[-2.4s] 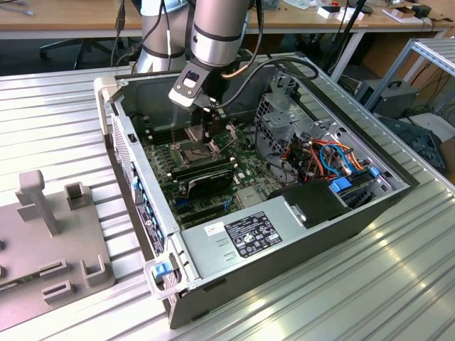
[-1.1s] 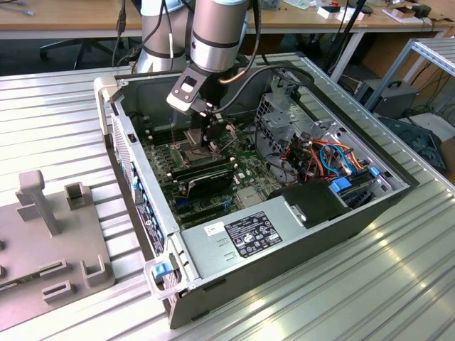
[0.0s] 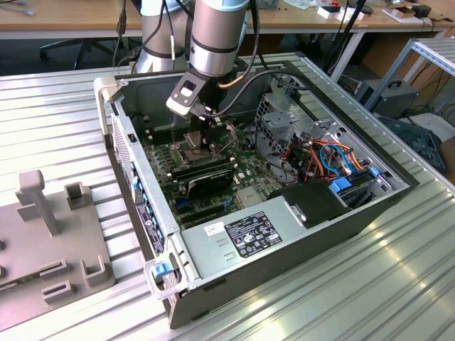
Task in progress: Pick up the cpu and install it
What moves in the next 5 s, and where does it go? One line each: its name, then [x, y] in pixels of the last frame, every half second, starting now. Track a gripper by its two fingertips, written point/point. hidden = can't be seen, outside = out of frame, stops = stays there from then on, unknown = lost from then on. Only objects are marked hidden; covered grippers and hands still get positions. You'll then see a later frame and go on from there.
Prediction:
gripper: [204, 146]/[195, 132] [204, 146]/[195, 132] [204, 148]/[195, 134] [203, 151]/[195, 137] [203, 153]/[194, 139] [203, 153]/[194, 139] [203, 154]/[194, 141] stops

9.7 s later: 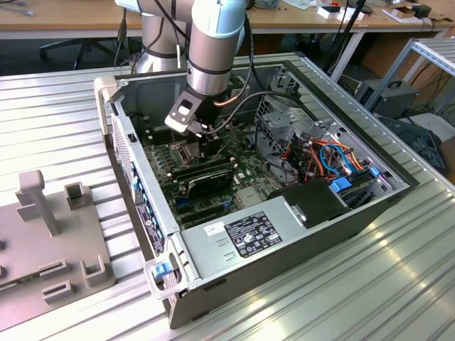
gripper: [203, 159]/[192, 142] [203, 159]/[192, 142] [203, 158]/[192, 140] [204, 155]/[193, 138] [204, 155]/[193, 137] [202, 153]/[194, 140] [199, 149]/[197, 145] [198, 147]/[198, 147] stops

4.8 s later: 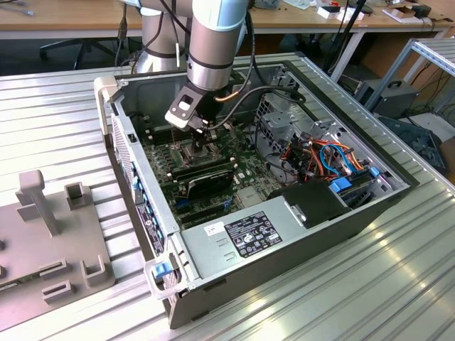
gripper: [198, 149]/[197, 149] [198, 149]/[197, 149] [198, 149]/[197, 149] [198, 149]/[197, 149] [198, 150]/[198, 149] [198, 150]/[198, 150] [198, 147]/[198, 147] [199, 142]/[199, 142] [200, 137]/[200, 137] stops

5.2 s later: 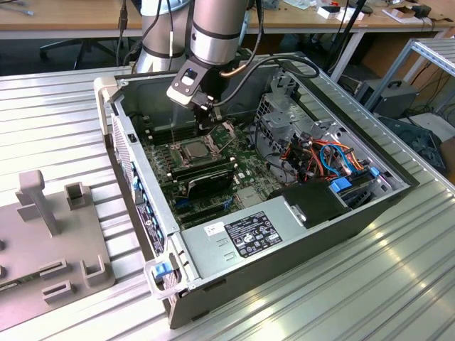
gripper: [201, 133]/[201, 133] [201, 133]/[201, 133] [201, 132]/[201, 132] [202, 128]/[201, 128] [202, 127]/[202, 127] [202, 127]/[202, 127] [204, 126]/[204, 126] [208, 125]/[208, 125] [214, 124]/[213, 124] [219, 123]/[219, 123] [229, 121]/[229, 121]

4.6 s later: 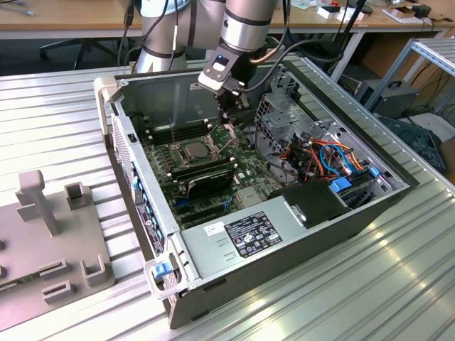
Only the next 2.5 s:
gripper: [221, 123]/[221, 123] [232, 121]/[231, 120] [239, 119]/[239, 119] [242, 120]/[242, 120] [242, 123]/[242, 123] [240, 127]/[240, 127]

